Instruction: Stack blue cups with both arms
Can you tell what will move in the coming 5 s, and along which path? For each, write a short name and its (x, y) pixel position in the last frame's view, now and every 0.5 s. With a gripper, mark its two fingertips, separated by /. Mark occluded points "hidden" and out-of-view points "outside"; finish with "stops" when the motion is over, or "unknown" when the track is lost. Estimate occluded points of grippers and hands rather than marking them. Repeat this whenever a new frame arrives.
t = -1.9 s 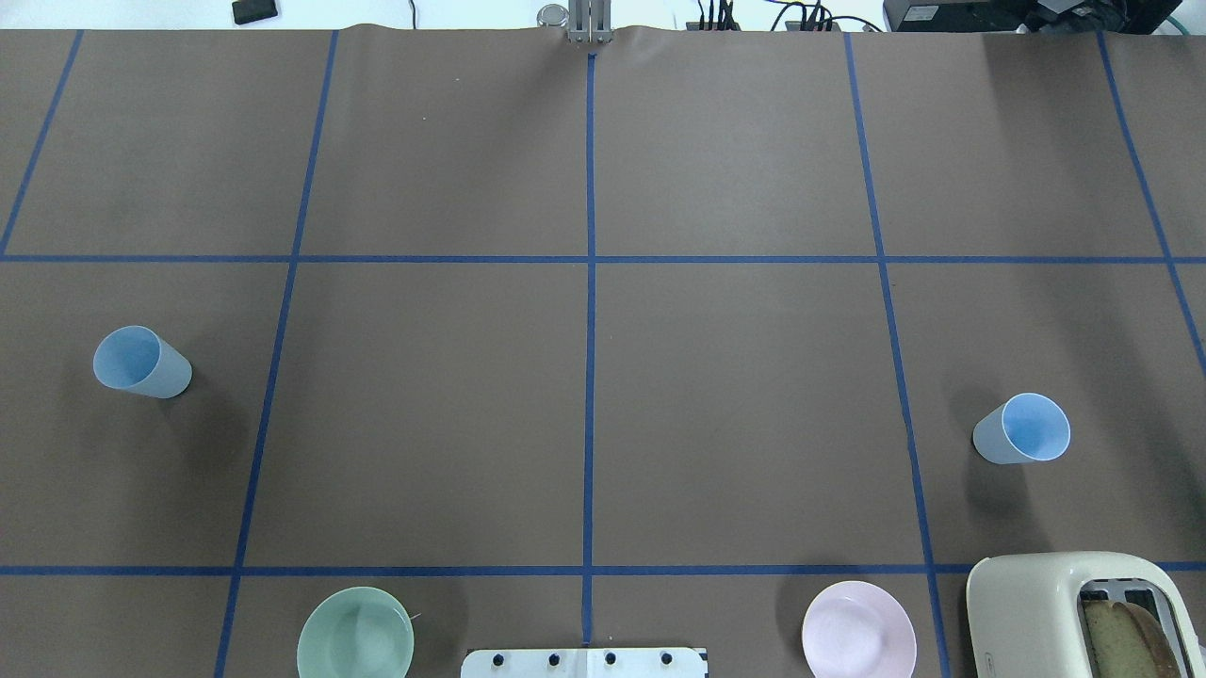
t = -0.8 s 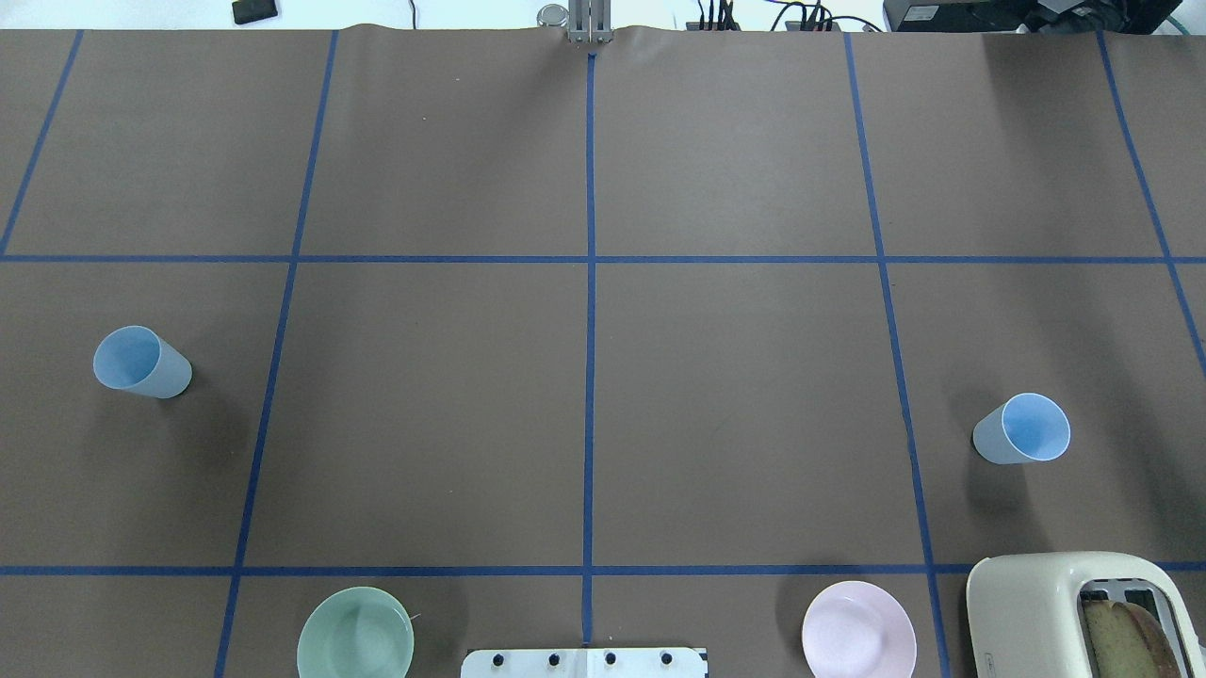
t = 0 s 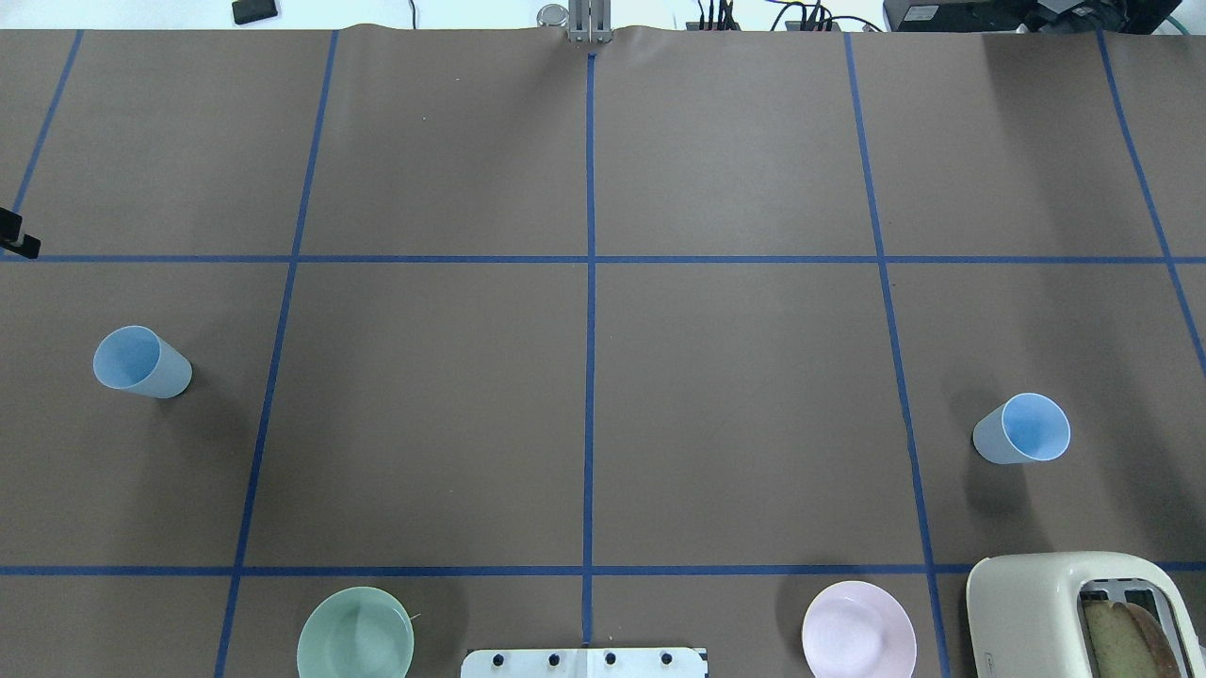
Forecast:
light blue cup: (141, 362) (141, 362) (141, 362) (141, 362) (141, 362) (141, 362) (146, 360) (160, 349) (238, 289) (372, 291) (475, 310)
robot's left gripper: outside/(33, 252) (13, 290)/(81, 283) (46, 320)/(112, 316) (51, 347)/(114, 346) (77, 358)/(113, 358) (95, 363)/(119, 363) (112, 365)/(115, 365) (126, 353)/(128, 352) (198, 299)/(200, 299) (334, 290)/(336, 290) (442, 318)/(443, 318)
robot's right gripper: outside outside (1194, 375)/outside (1164, 390)/outside (1147, 400)/outside (1128, 403)/(1186, 379) (1119, 404)/(1177, 380) (1115, 407)/(1172, 382) (1101, 410)/(1159, 385) (1081, 417)/(1136, 393) (1066, 408)/(1116, 388)

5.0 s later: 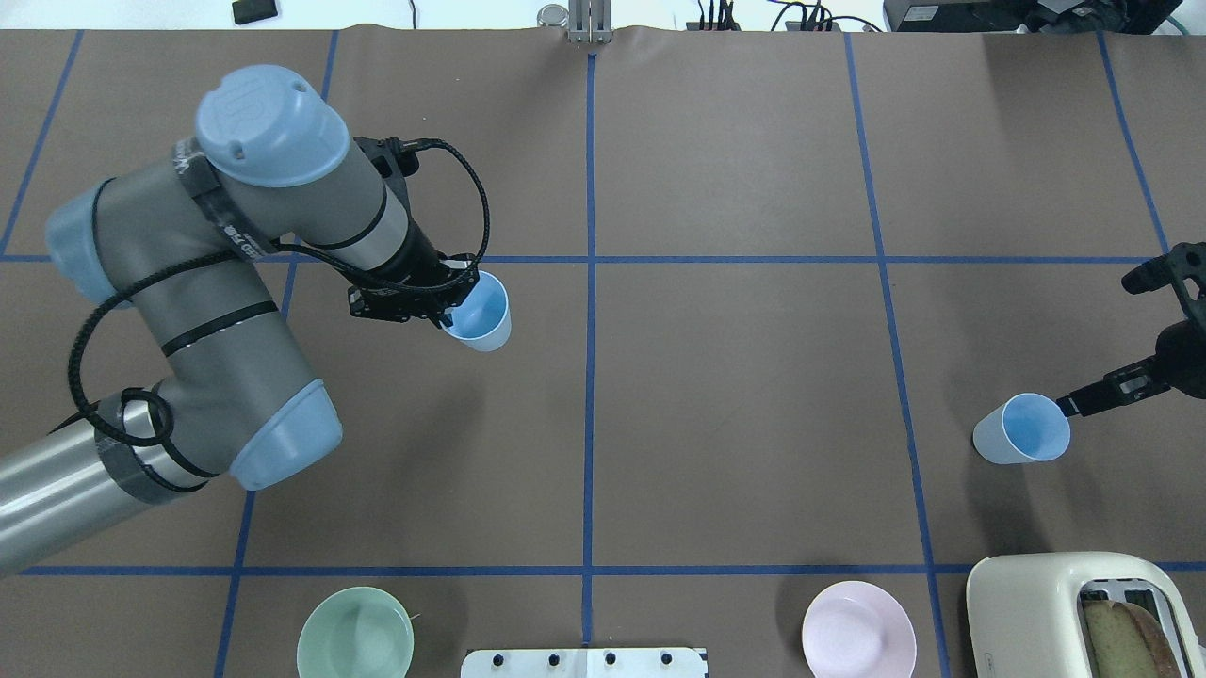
light blue cup: (477, 311) (538, 324) (575, 333) stops
light blue cup: (1021, 429) (1021, 429) (1021, 429) (1020, 429) (1012, 424) (990, 387) (969, 351) (920, 306) (844, 280) (750, 276) (663, 272)
robot's left gripper: (443, 318)/(445, 318) (505, 330)/(507, 329) (542, 339)/(544, 338) (551, 337)/(552, 337) (551, 338)/(552, 338) (551, 342)/(552, 341) (544, 347)/(562, 343) (544, 348)/(577, 341) (530, 336)/(578, 326) (460, 311)/(513, 304) (368, 278)/(425, 276)
robot's right gripper: (1066, 408)/(1115, 387) (1042, 404)/(1092, 384) (1028, 420)/(1074, 400) (1029, 422)/(1056, 410) (1039, 416)/(1040, 415) (1017, 386)/(1018, 386) (996, 343)/(997, 343) (947, 297)/(948, 297) (873, 273)/(875, 273) (781, 280)/(783, 280) (694, 267)/(696, 267)

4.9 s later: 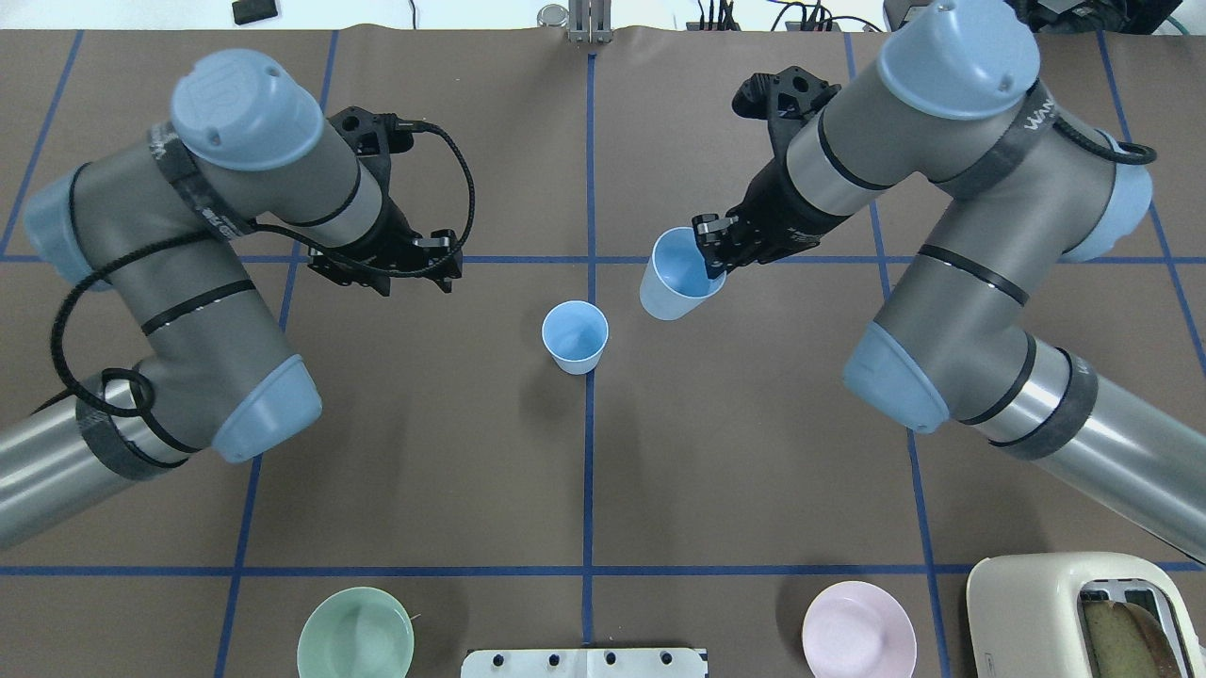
light blue cup: (680, 273) (614, 269) (580, 289) (571, 318) (574, 325) stops
robot's left gripper: (392, 287)/(447, 284) (308, 260)/(373, 261) (286, 254)/(355, 256) (285, 255)/(353, 257) (283, 257)/(352, 259) (277, 254)/(348, 256) (206, 235)/(284, 237) (53, 197)/(134, 211) outside/(11, 203) outside outside
robot's right gripper: (712, 271)/(715, 271) (644, 260)/(647, 260) (607, 291)/(609, 291) (603, 312)/(605, 312) (604, 314)/(608, 314) (589, 302)/(636, 298) (658, 215)/(734, 215) (802, 134)/(878, 132) (992, 115)/(1068, 110) (1131, 169)/outside outside

